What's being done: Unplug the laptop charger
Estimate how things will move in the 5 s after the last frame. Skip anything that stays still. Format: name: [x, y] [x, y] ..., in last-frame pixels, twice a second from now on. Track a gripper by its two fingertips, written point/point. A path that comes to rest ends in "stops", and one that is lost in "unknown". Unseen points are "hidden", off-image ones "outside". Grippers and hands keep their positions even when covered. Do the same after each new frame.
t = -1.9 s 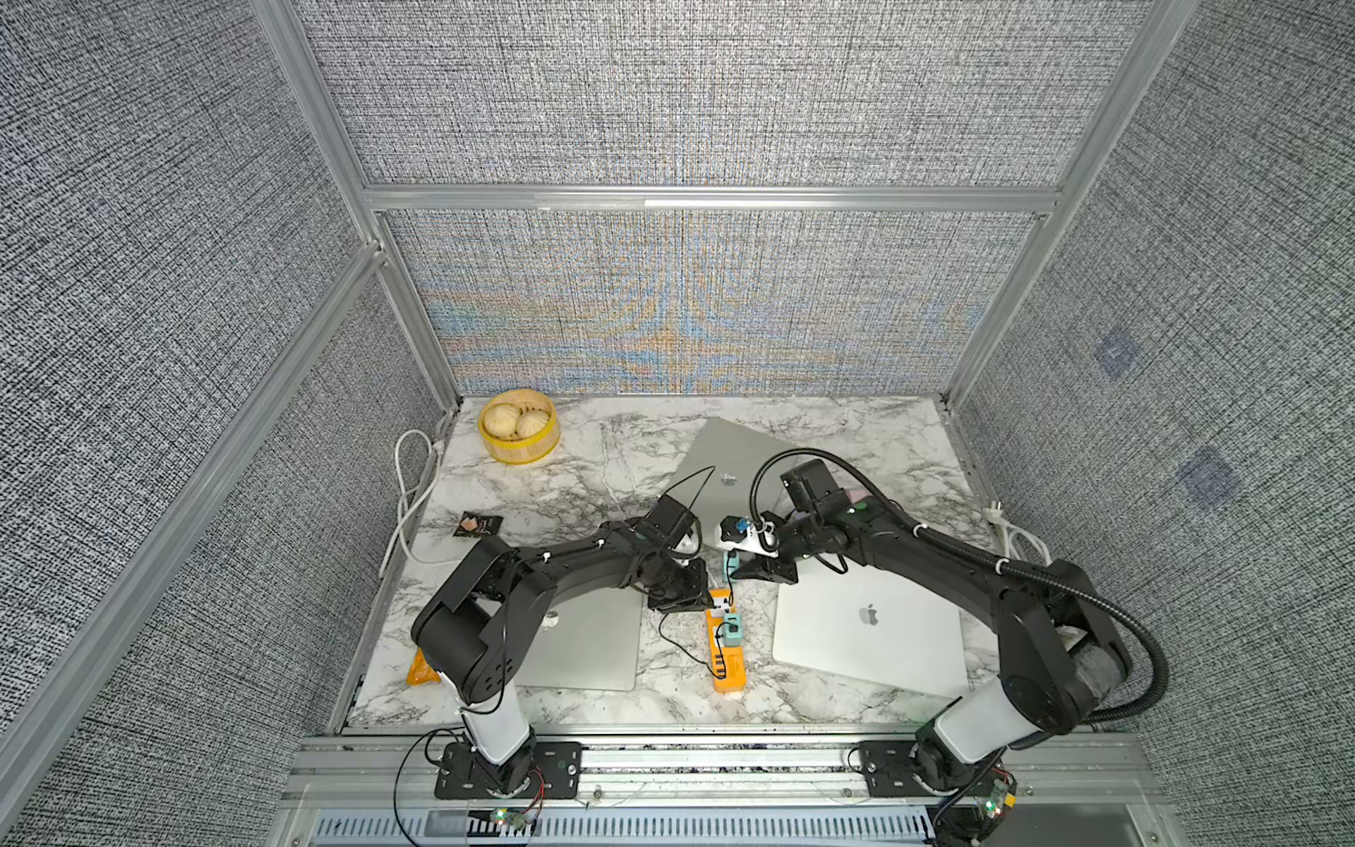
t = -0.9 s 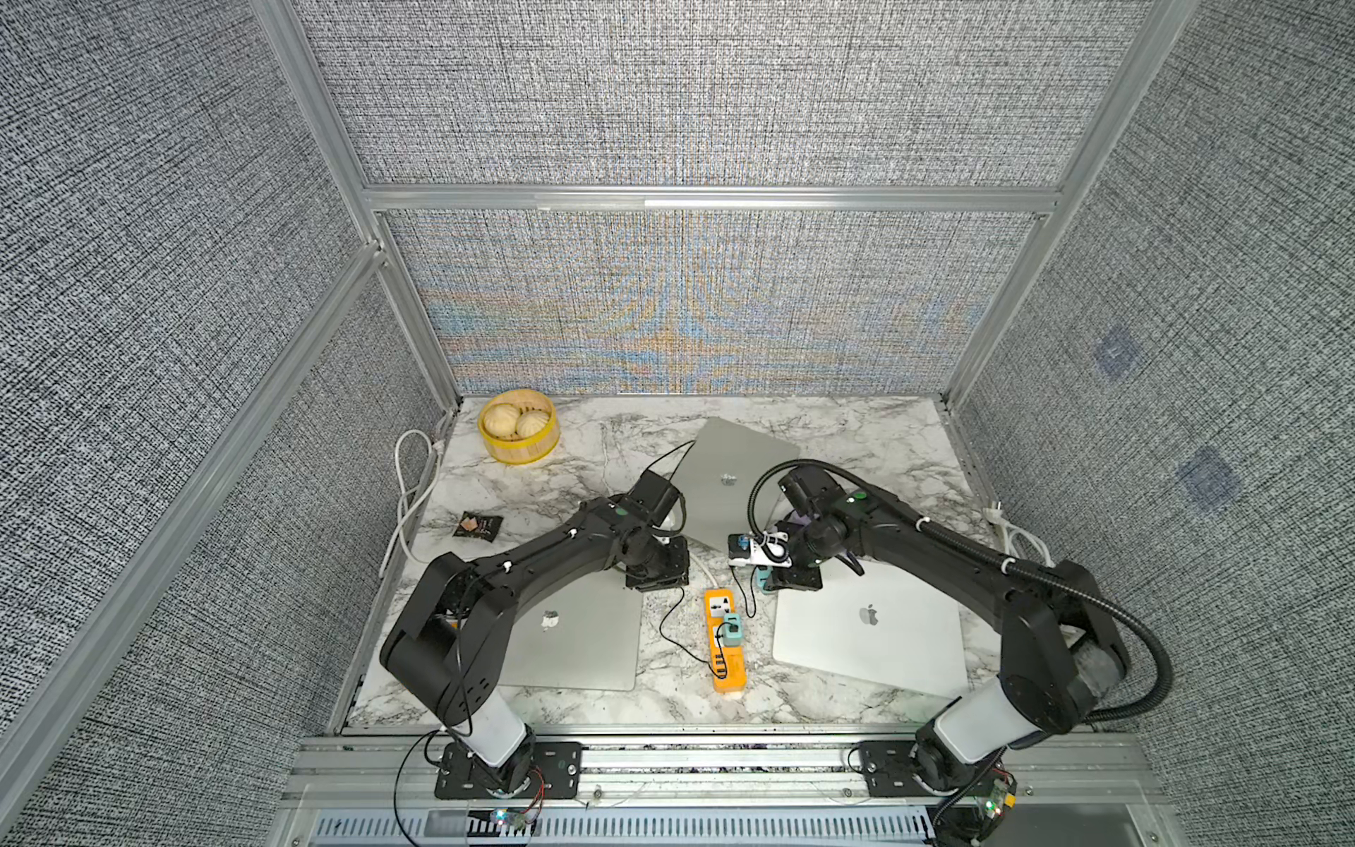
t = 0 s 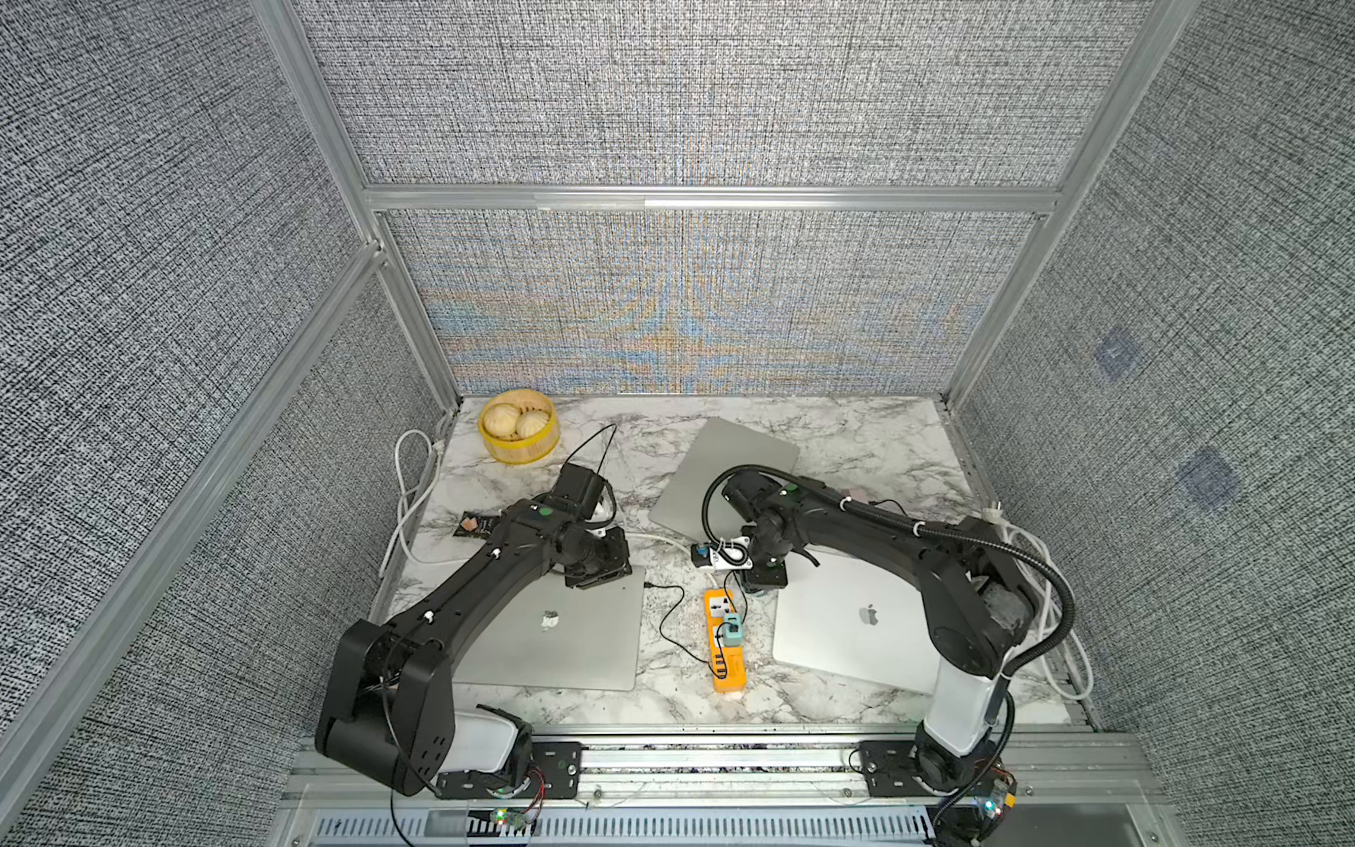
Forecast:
robot's right gripper: [751, 588]/[749, 569] [741, 595]/[740, 575] [751, 575]/[754, 556] [750, 574]/[752, 555] [747, 583]/[750, 558] [750, 591]/[758, 559] [767, 605]/[795, 575] [754, 626]/[790, 607] [729, 630]/[764, 612] stops

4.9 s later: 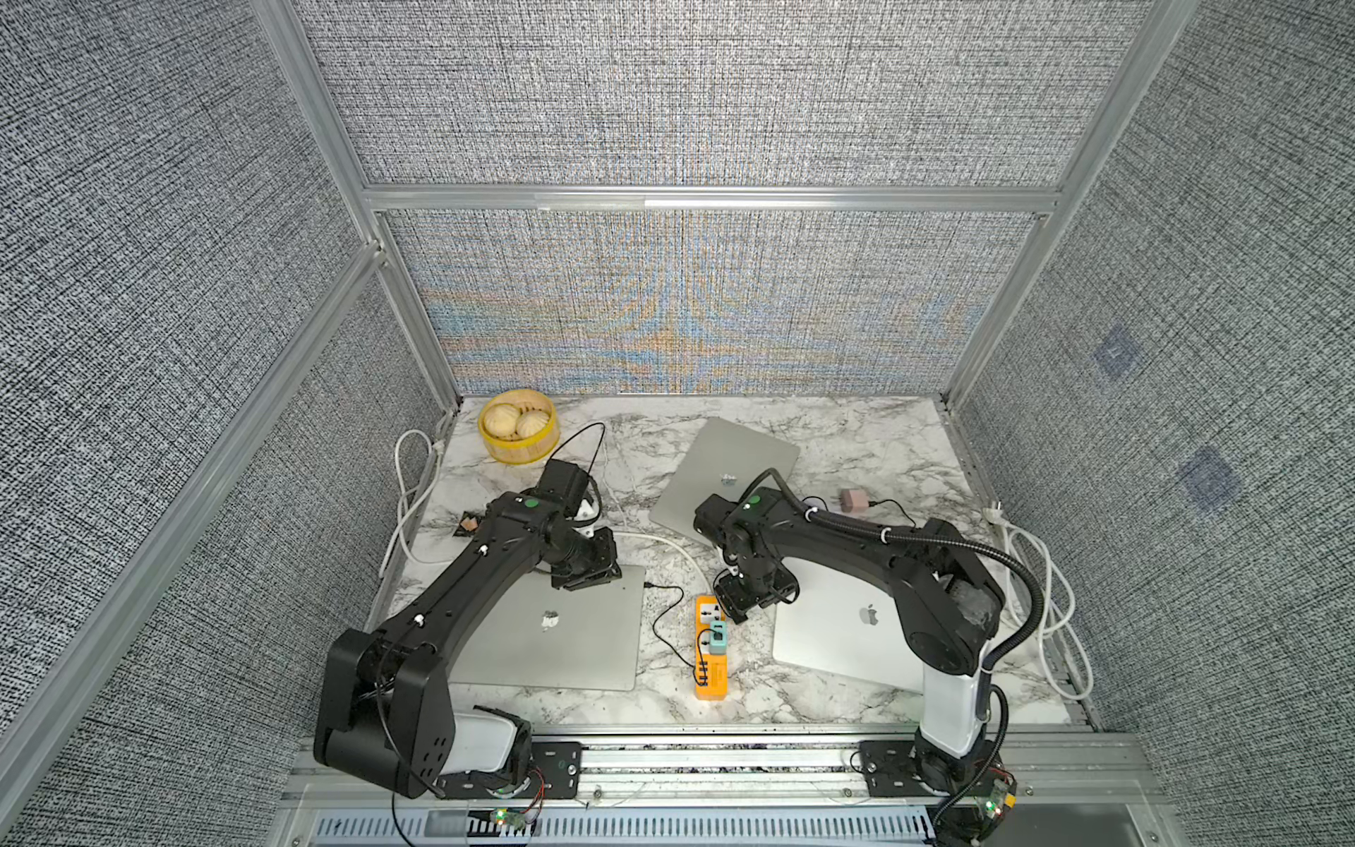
robot's right gripper: [740, 621]/[773, 601] [733, 613]/[765, 593] [735, 607]/[768, 586] [730, 576]/[762, 561] [681, 575]/[706, 555] [655, 593]/[664, 568] [652, 590]/[656, 571] [652, 589]/[654, 575] stops

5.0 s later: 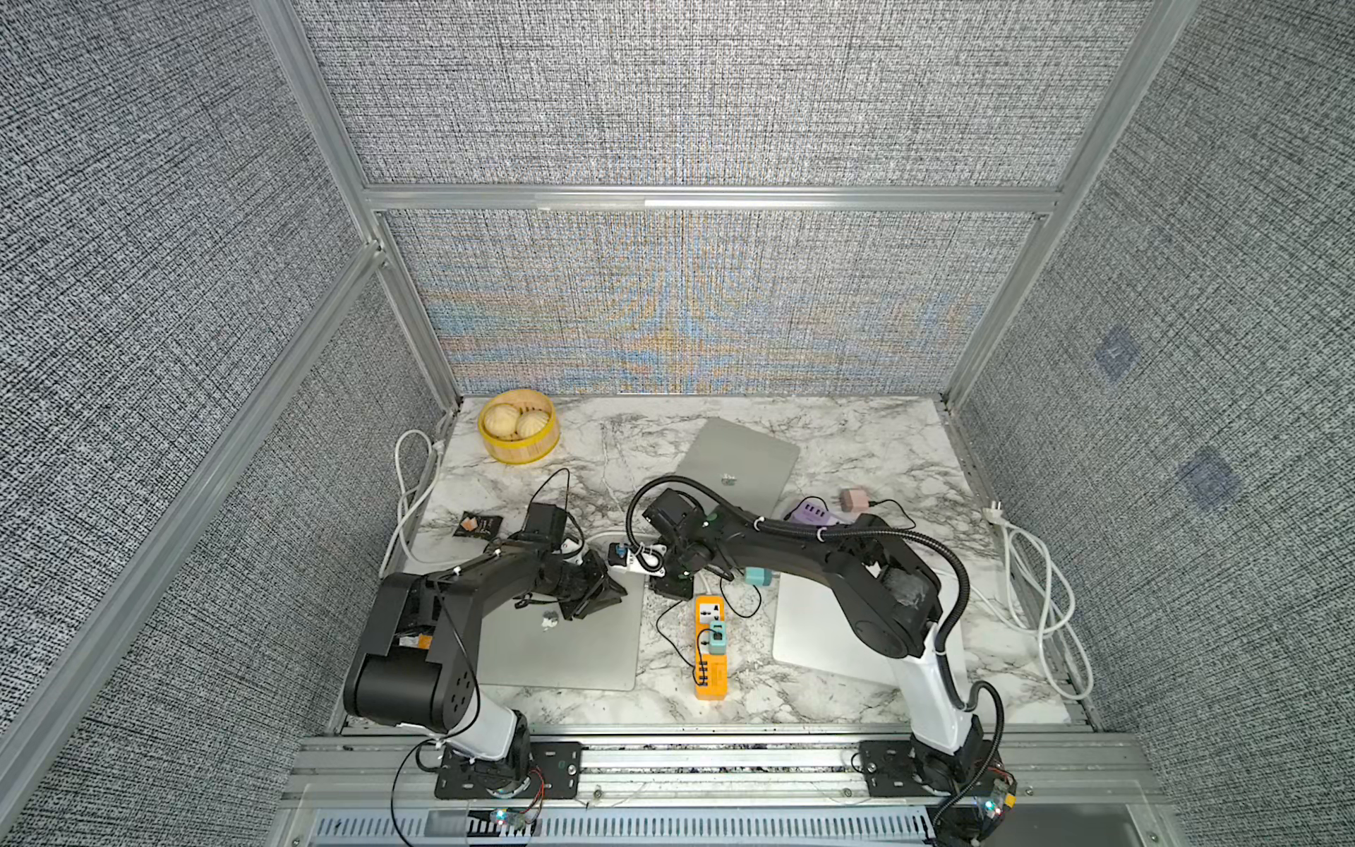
robot's left gripper: [620, 600]/[624, 595] [620, 599]/[624, 594] [615, 597]/[619, 593] [616, 591]/[620, 587] [629, 593]/[633, 589] [660, 599]/[664, 594] [690, 603]/[694, 599] [697, 614]/[701, 610] [698, 603]/[702, 599] [701, 610]/[705, 607] [699, 616]/[705, 612]
robot's right gripper: [654, 586]/[654, 582] [660, 589]/[661, 577] [670, 577]/[673, 562] [716, 587]/[721, 571] [738, 634]/[743, 611] [730, 664]/[734, 626] [723, 660]/[727, 619] stops

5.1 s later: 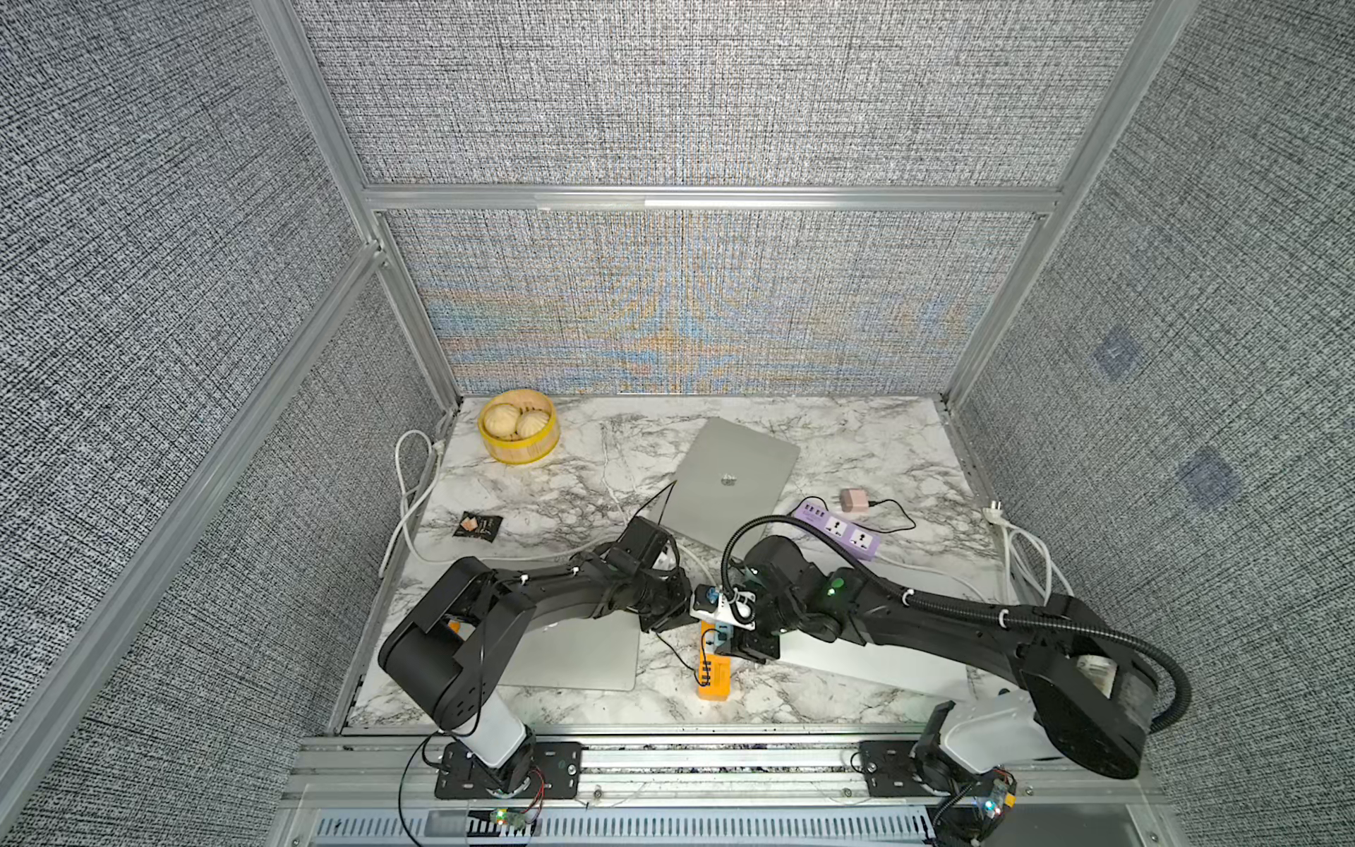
teal charger: [722, 637] [723, 637] [724, 637] [724, 631] [720, 618] [699, 588] [689, 577] stops
black charging cable: [680, 629] [680, 629] [681, 629] [682, 627] [680, 620] [667, 605] [661, 595] stops
robot's left gripper: [700, 618]/[706, 614] [699, 619]/[705, 616] [699, 620]/[705, 617] [702, 619]/[708, 615] [681, 594]/[687, 590] [632, 580]/[637, 576] [616, 591]/[621, 586] [614, 601]/[619, 596] stops
robot's right gripper: [717, 652]/[720, 616] [719, 647]/[720, 624] [719, 645]/[720, 623] [716, 640]/[716, 616] [711, 625]/[712, 601] [683, 591]/[687, 570] [684, 586]/[689, 567] [686, 580]/[693, 563] [688, 586]/[694, 569] [687, 590]/[695, 568] [688, 585]/[698, 556]

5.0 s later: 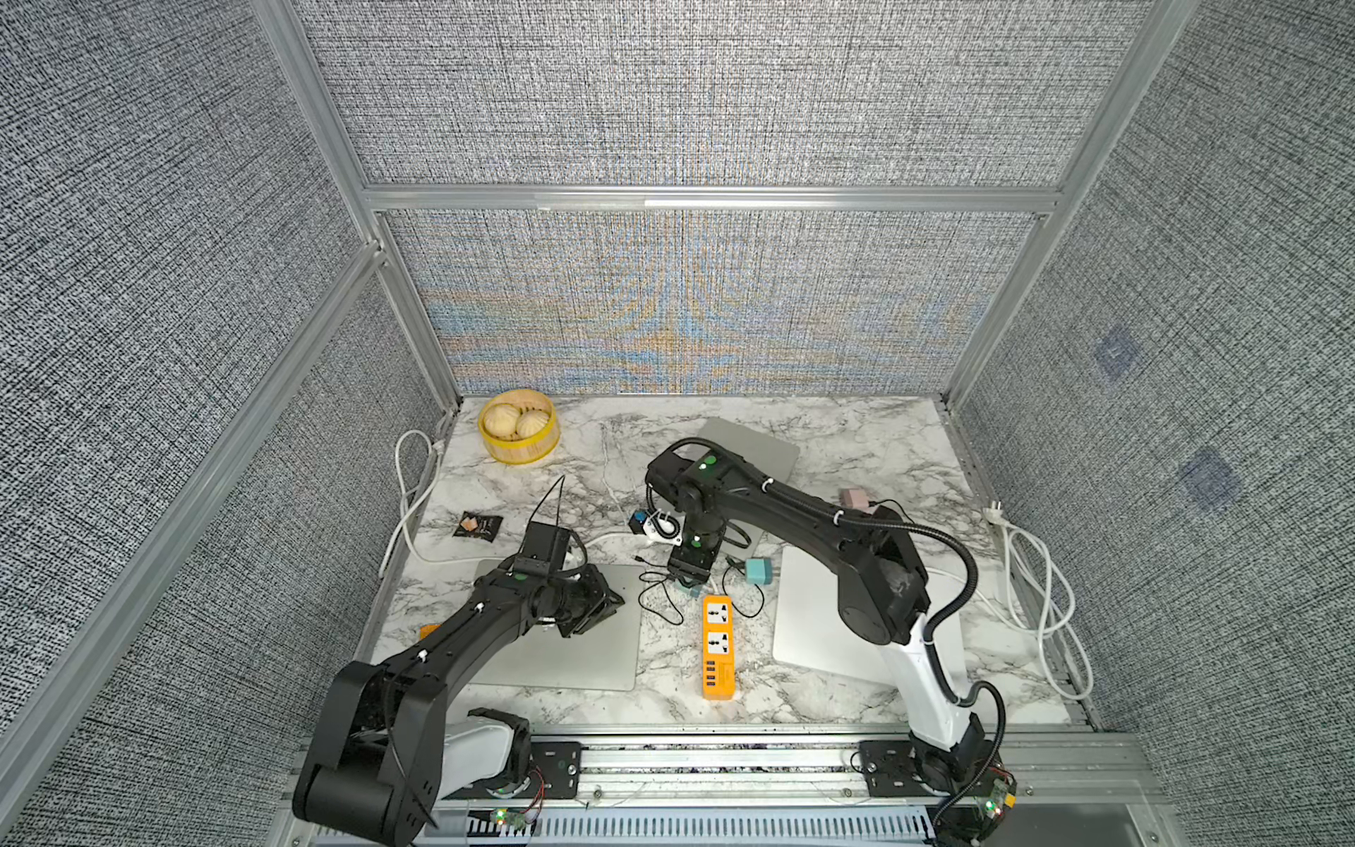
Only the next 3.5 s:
robot's left gripper: [616, 609]/[622, 603] [640, 598]/[645, 593] [647, 577]/[653, 572] [566, 547]/[614, 526] [492, 534]/[550, 521] [500, 530]/[554, 525] [501, 508]/[553, 504] [506, 508]/[558, 505]
robot's right gripper: [688, 585]/[698, 556] [709, 576]/[723, 548] [735, 554]/[753, 528] [786, 544]/[828, 517] [858, 546]/[913, 544] [859, 516]/[912, 516] [851, 508]/[901, 506] [850, 511]/[900, 510]

